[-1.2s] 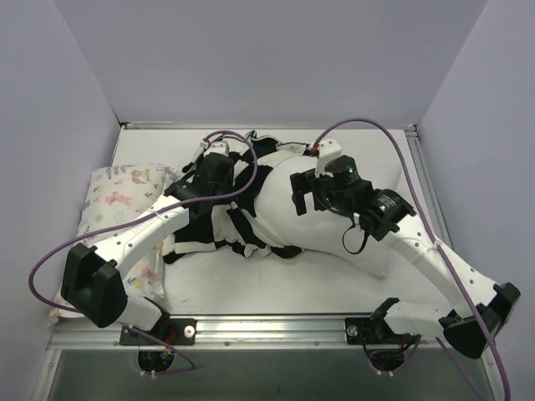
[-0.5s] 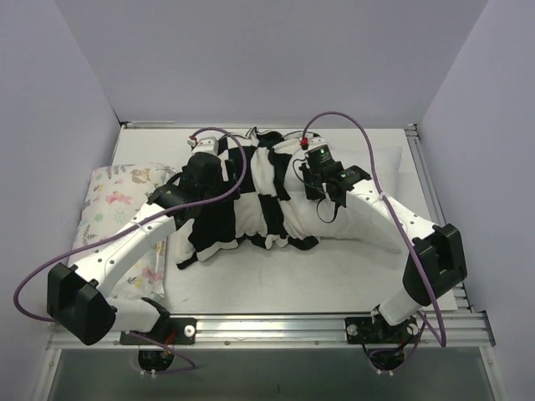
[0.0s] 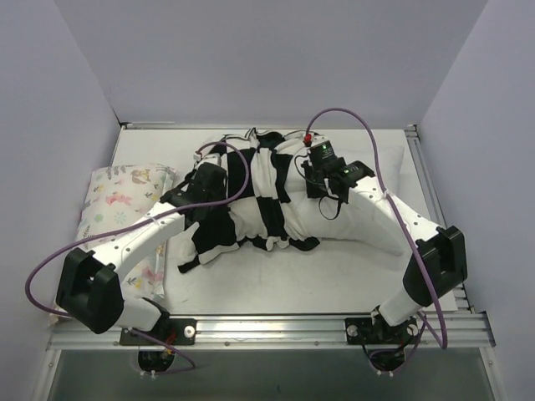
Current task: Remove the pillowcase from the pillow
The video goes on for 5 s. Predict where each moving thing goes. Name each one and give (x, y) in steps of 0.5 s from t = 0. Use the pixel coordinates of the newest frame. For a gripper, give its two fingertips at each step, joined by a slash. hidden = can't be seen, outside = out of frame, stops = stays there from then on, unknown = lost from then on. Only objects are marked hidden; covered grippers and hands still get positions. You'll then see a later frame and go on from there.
white pillow: (318, 195) (336, 189) (336, 200) (286, 207) (280, 210) (299, 192) (315, 192) (318, 194) (318, 195) (321, 201) (321, 207)
black and white checkered pillowcase: (245, 195) (261, 184) (239, 195) (211, 193) (210, 194) (230, 188) (239, 184) (235, 183) (232, 182) (228, 186) (228, 186)
robot's left gripper: (221, 206)/(226, 206) (175, 184)/(175, 184) (145, 177)/(145, 177) (169, 167)/(170, 166) (190, 177)/(191, 177) (200, 165)/(226, 161) (188, 191)/(217, 186) (209, 223)/(233, 215) (224, 199)/(224, 199) (229, 177)/(229, 177) (231, 176)/(231, 176)
robot's right gripper: (309, 191)/(312, 191) (350, 179)/(354, 179) (364, 176)/(367, 177) (347, 170)/(353, 171) (254, 221)/(279, 201) (293, 191)/(296, 190) (304, 181)/(307, 180) (305, 182)/(309, 181) (307, 181)/(310, 181) (297, 165)/(331, 157) (285, 222)/(313, 201)

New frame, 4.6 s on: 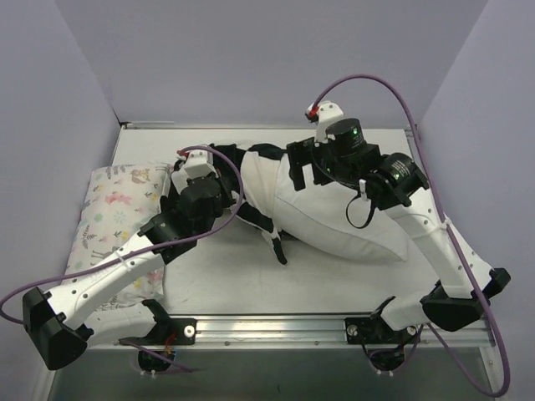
white pillow: (322, 203) (321, 208) (322, 187) (323, 181) (332, 180) (343, 190) (362, 187) (386, 192) (351, 195) (341, 199) (336, 200)
black and white checkered pillowcase: (227, 187) (228, 185) (231, 176) (226, 175) (224, 180) (228, 193) (238, 199) (246, 201) (241, 202) (233, 203) (232, 204)
robot's left gripper: (229, 180)/(229, 180) (232, 175)/(232, 175) (198, 162)/(198, 162) (188, 156)/(188, 156) (184, 152)/(184, 152) (189, 149)/(189, 149) (175, 151)/(175, 151) (206, 187)/(206, 187) (229, 216)/(229, 216) (237, 221)/(255, 218) (228, 206)/(249, 205)
robot's right gripper: (290, 173)/(325, 160) (286, 220)/(313, 199) (318, 186)/(321, 185) (332, 180)/(335, 179) (349, 170)/(352, 170) (363, 172)/(366, 172) (392, 171)/(396, 171) (393, 150)/(397, 151) (315, 189)/(318, 189) (292, 189)/(318, 187) (315, 186)/(347, 185)

